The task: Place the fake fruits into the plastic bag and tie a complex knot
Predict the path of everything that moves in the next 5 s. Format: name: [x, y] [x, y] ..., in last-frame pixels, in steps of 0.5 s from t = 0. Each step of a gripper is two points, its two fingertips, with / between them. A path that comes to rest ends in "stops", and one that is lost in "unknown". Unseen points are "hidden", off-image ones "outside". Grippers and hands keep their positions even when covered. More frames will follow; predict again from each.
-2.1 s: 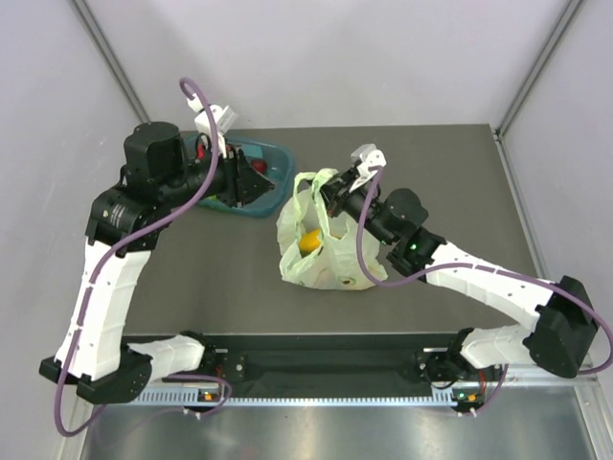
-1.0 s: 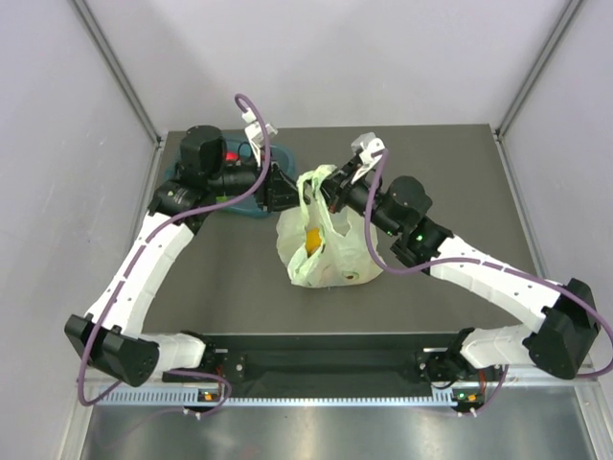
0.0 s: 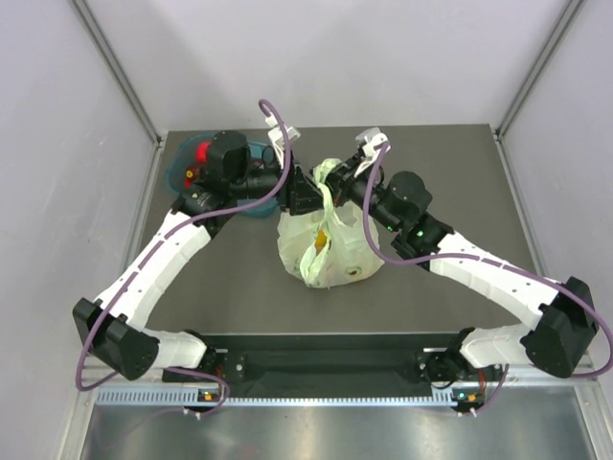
robot's left gripper: [326, 194]/[333, 202] [330, 197]/[330, 197] [297, 186]/[297, 186] [269, 193]/[269, 193] [262, 195]/[262, 195] [257, 179]/[266, 180] [257, 177]/[283, 183] [262, 186]/[289, 192] [276, 193]/[291, 196] [285, 194]/[285, 194] [297, 186]/[297, 186]
robot's right gripper: [310, 170]/[310, 170] [316, 171]/[316, 171] [335, 188]/[335, 188] [369, 196]/[369, 196] [375, 202]/[375, 202] [369, 185]/[369, 185] [371, 187]/[371, 187] [369, 185]/[369, 185] [369, 184]/[369, 184] [369, 185]/[369, 185] [363, 176]/[363, 176]

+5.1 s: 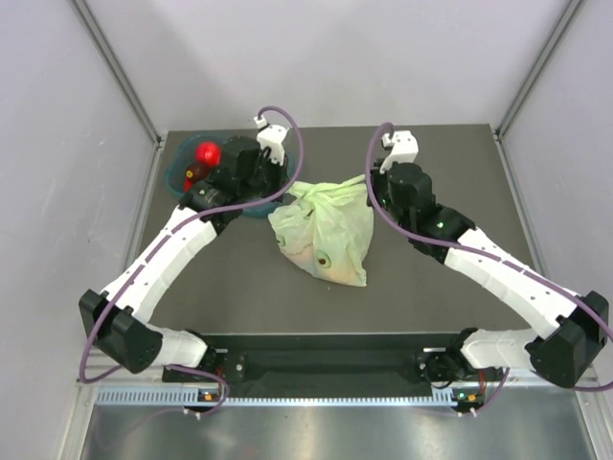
light green plastic bag: [324, 229] [331, 237] [334, 236] [355, 230] [351, 229] [350, 229] [350, 229] [348, 228] [347, 227] stops
robot's left gripper: [289, 182]/[289, 182] [278, 206]/[278, 206] [272, 200]/[272, 200] [242, 197]/[247, 197] [281, 188]/[301, 192] [300, 186]/[316, 192] [308, 182]/[324, 190] [321, 184]/[321, 184] [317, 186]/[317, 186] [301, 189]/[301, 189] [296, 197]/[296, 197]
robot's right gripper: [368, 179]/[368, 179] [393, 214]/[393, 214] [399, 212]/[399, 212] [430, 216]/[430, 216] [418, 201]/[418, 201] [415, 199]/[415, 199] [414, 199]/[414, 199] [413, 200]/[413, 200] [419, 195]/[419, 195] [414, 198]/[414, 198] [410, 203]/[410, 203]

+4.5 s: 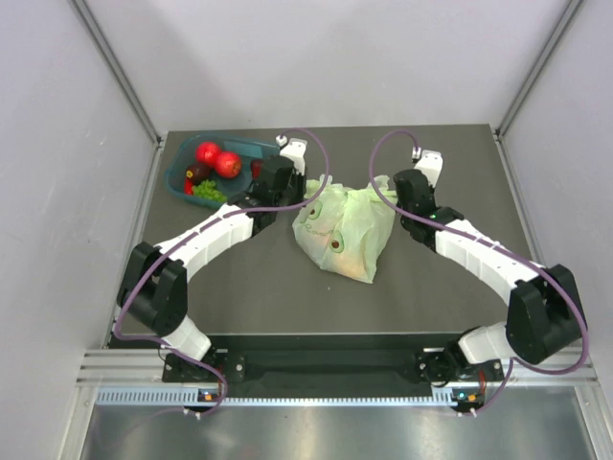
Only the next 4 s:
light green plastic bag: [345, 226] [343, 228] [343, 224] [348, 201] [356, 174] stops
robot's left gripper: [301, 189]/[301, 189] [296, 197]/[296, 197] [296, 195]/[296, 195] [289, 153]/[289, 153] [302, 155]/[302, 155] [286, 142]/[307, 145] [280, 138]/[308, 144] [236, 192]/[269, 195] [225, 227]/[257, 228]
robot's right gripper: [414, 198]/[414, 198] [410, 203]/[410, 203] [408, 199]/[408, 199] [407, 151]/[407, 151] [412, 148]/[412, 148] [410, 144]/[425, 147] [405, 131]/[439, 135] [429, 193]/[464, 194] [435, 223]/[470, 224]

